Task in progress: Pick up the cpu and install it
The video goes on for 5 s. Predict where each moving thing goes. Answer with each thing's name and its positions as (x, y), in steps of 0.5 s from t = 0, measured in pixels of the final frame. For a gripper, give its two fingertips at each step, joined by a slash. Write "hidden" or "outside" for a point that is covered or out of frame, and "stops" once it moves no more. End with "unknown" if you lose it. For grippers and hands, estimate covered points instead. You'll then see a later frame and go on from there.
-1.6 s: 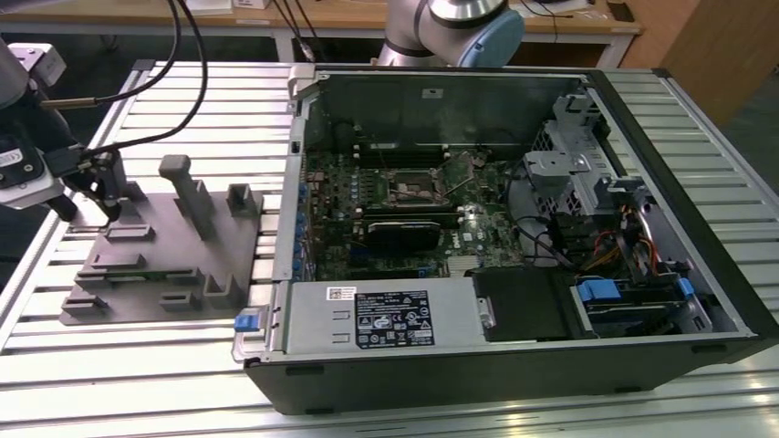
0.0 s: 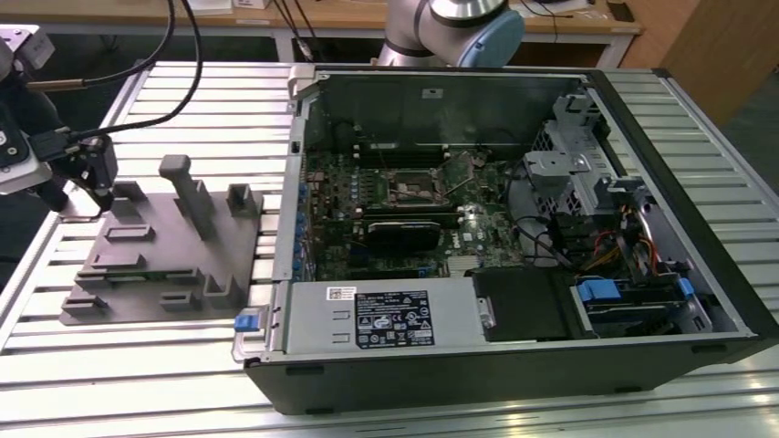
silver square CPU chip: (82, 204) (77, 200) (71, 193) (59, 182) (46, 168) (31, 152) (18, 134) (10, 122) (10, 113) (38, 113) (66, 112)
gripper: (113, 213)/(75, 214) (109, 208)/(70, 209) (104, 201)/(63, 201) (94, 189)/(53, 189) (84, 176)/(41, 176) (73, 161)/(27, 162) (60, 145)/(13, 145) (49, 131)/outside (61, 127)/(11, 127) (86, 126)/(37, 126) (110, 126)/(61, 126)

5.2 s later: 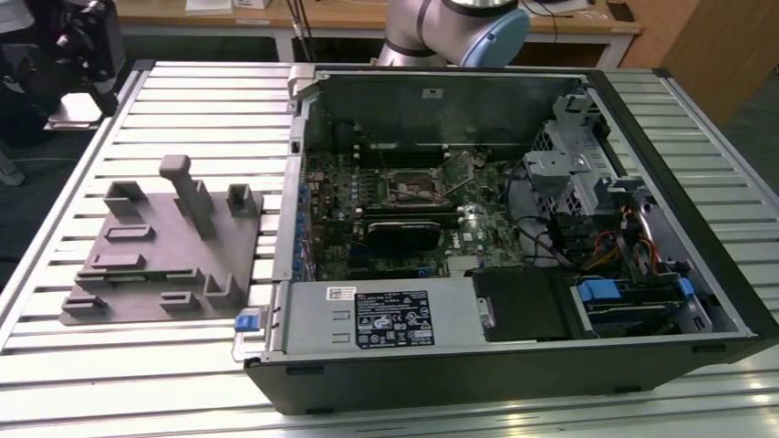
silver square CPU chip: (77, 112) (96, 112) (115, 111) (134, 111) (153, 111) (169, 111) (180, 111) (197, 110) (224, 110) (240, 108) (256, 107)
gripper: (118, 126)/(69, 126) (138, 126)/(90, 125) (156, 126)/(109, 125) (174, 125)/(127, 125) (191, 125)/(144, 125) (203, 125)/(157, 125) (215, 125)/(169, 125) (228, 125)/(182, 125) (243, 125)/(198, 125) (271, 123)/(226, 123) (285, 122)/(240, 121)

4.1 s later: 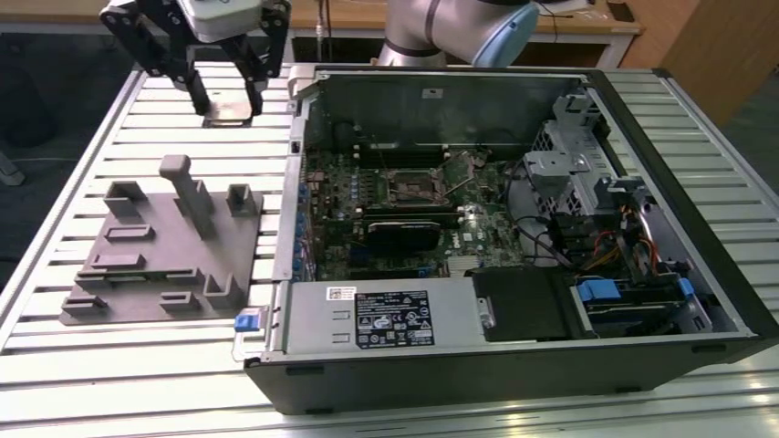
silver square CPU chip: (229, 109) (243, 108) (256, 107) (258, 106) (273, 105) (291, 105) (311, 105) (332, 106) (353, 106) (371, 105) (383, 103)
gripper: (257, 124)/(211, 124) (274, 123)/(229, 122) (286, 122)/(242, 121) (287, 122)/(243, 121) (299, 120)/(255, 120) (318, 121)/(275, 120) (337, 121)/(295, 121) (359, 121)/(317, 121) (376, 120)/(335, 120) (392, 119)/(352, 119) (403, 117)/(363, 116)

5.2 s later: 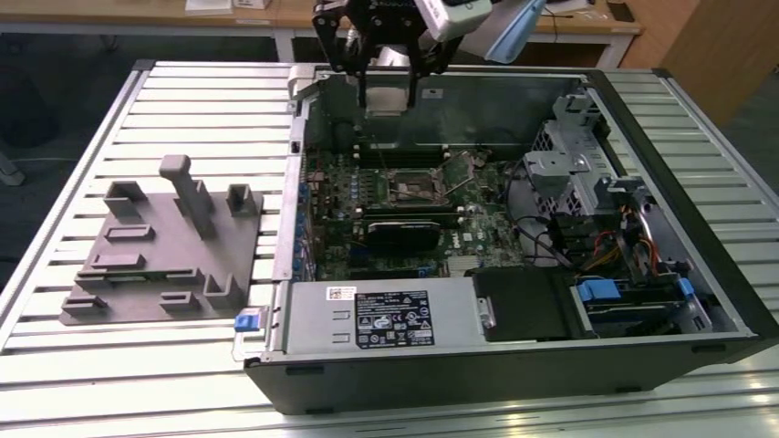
silver square CPU chip: (387, 102) (402, 101) (419, 100) (434, 100) (444, 100) (450, 100) stops
gripper: (406, 115)/(366, 114) (418, 113)/(380, 113) (435, 113)/(397, 113) (450, 113)/(413, 112) (464, 112)/(426, 112) (465, 112)/(428, 112) (466, 113)/(428, 112) (466, 115)/(429, 112) (467, 117)/(430, 112) stops

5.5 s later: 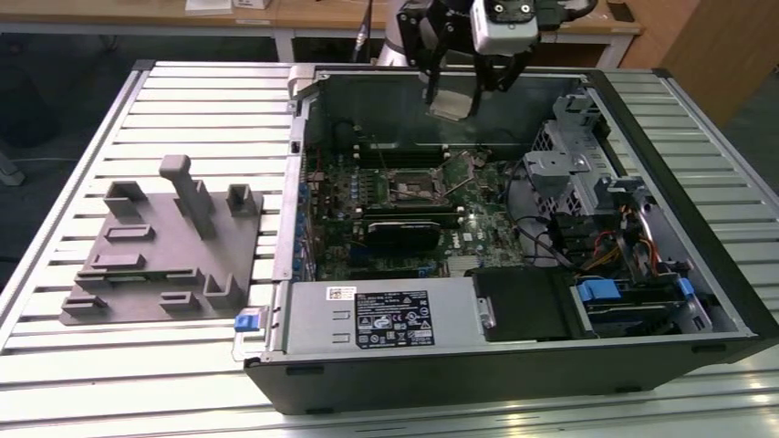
gripper: (468, 123)/(432, 112) (468, 125)/(433, 112) (468, 127)/(435, 113) (467, 129)/(436, 113) (467, 132)/(437, 114) (466, 134)/(439, 115) (465, 136)/(440, 116) (465, 138)/(442, 116) (463, 140)/(443, 117) stops

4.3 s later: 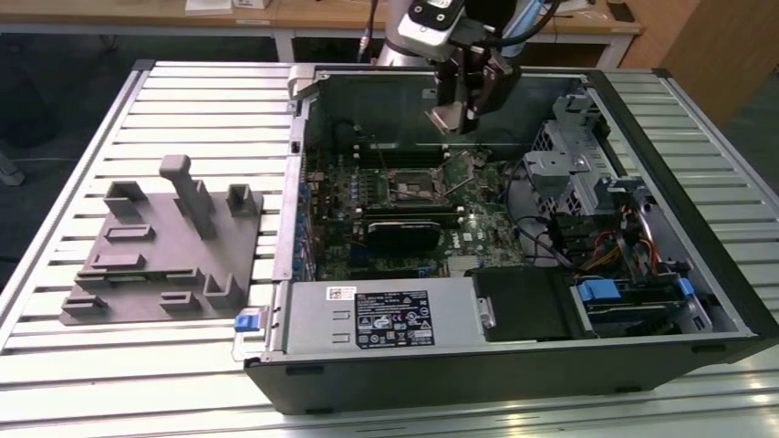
silver square CPU chip: (450, 118) (451, 120) (452, 120) (452, 122) (451, 124) (449, 125) (447, 127) (444, 128) (441, 129) (439, 130) (435, 131)
gripper: (463, 141)/(444, 118) (461, 143)/(446, 119) (460, 145)/(447, 120) (458, 147)/(449, 122) (456, 149)/(449, 124) (453, 148)/(446, 124) (451, 149)/(444, 125) (449, 152)/(442, 128) (444, 153)/(439, 129) (440, 153)/(435, 129) (436, 153)/(431, 129)

